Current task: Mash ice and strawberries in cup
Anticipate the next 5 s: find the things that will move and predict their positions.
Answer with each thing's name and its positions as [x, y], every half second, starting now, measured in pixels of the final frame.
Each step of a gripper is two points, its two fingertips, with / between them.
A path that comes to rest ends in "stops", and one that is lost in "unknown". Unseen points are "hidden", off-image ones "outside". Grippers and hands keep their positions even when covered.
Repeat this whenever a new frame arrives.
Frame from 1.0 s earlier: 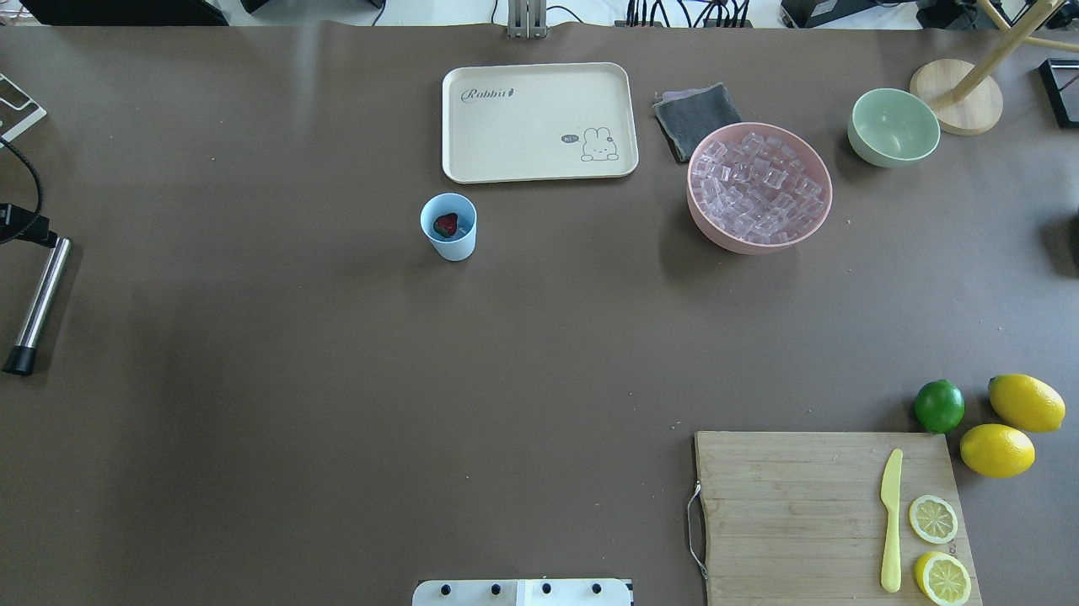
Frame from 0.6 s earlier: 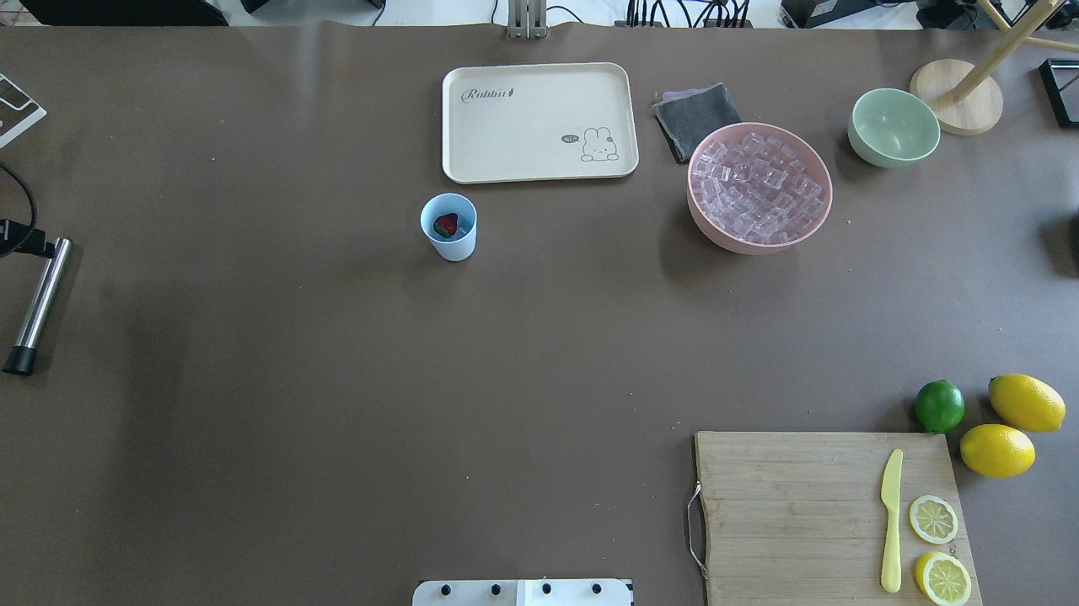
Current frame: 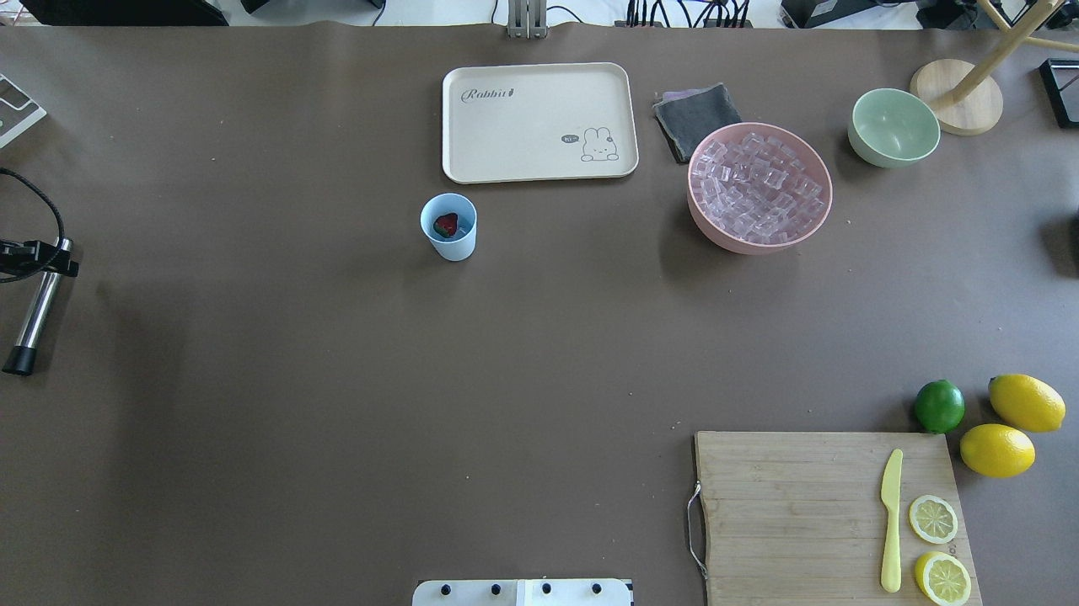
steel muddler with black tip: [40, 306] [42, 307] [58, 274] [101, 173] [201, 109] [301, 44] [407, 97] [448, 126] [442, 135] stops
robot's left gripper: [23, 269]/[74, 270] [44, 277]/[65, 278] [66, 262]/[83, 263] [83, 114]/[101, 116] outside outside [408, 38]/[431, 41] [447, 133]/[469, 136] [438, 126]/[459, 129] [425, 116]/[446, 119] [435, 124]/[456, 126]

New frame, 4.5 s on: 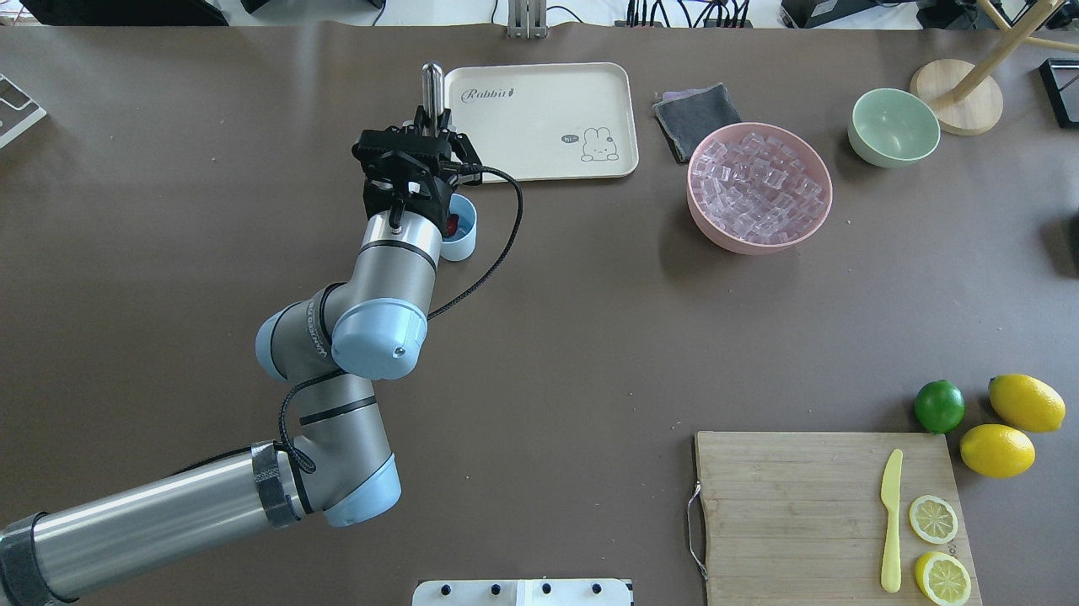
steel muddler with black tip: [437, 143] [443, 140] [449, 138] [452, 152] [441, 127] [301, 116] [217, 200] [135, 287] [110, 310] stops
robot's left gripper: [426, 115]/[447, 117] [435, 128]/[456, 130] [432, 78]/[454, 82] [443, 126]/[463, 129] [441, 85]/[463, 88] [304, 78]/[323, 81] [165, 215]/[183, 216] [107, 268]/[127, 270] [91, 264]/[136, 268] [80, 176]/[140, 173] outside/[14, 120]

